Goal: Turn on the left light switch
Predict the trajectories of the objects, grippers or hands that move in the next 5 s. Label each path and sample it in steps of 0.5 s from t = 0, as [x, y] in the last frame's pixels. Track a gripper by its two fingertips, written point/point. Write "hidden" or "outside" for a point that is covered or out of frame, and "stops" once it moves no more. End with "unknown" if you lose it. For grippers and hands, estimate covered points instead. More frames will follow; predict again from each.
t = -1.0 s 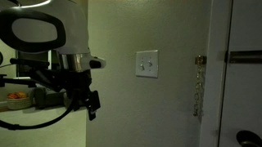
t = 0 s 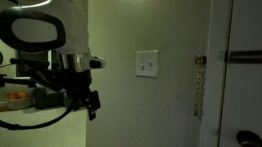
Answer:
gripper: [92, 119]/[77, 111] [97, 116]/[82, 108] [109, 106]/[93, 101] [122, 91]/[106, 89] [128, 82]/[113, 81] [134, 76]/[120, 75] [140, 72]/[126, 71] [143, 70]/[133, 70] [145, 68]/[135, 68] [142, 68]/[140, 68] [142, 67]/[140, 67]

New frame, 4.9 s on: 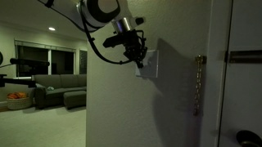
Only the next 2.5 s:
gripper: [142, 68]/[141, 68] [141, 66]/[140, 66] [142, 65]/[140, 65] [142, 63]/[141, 64] [140, 55]/[133, 56] [130, 64]/[116, 65]

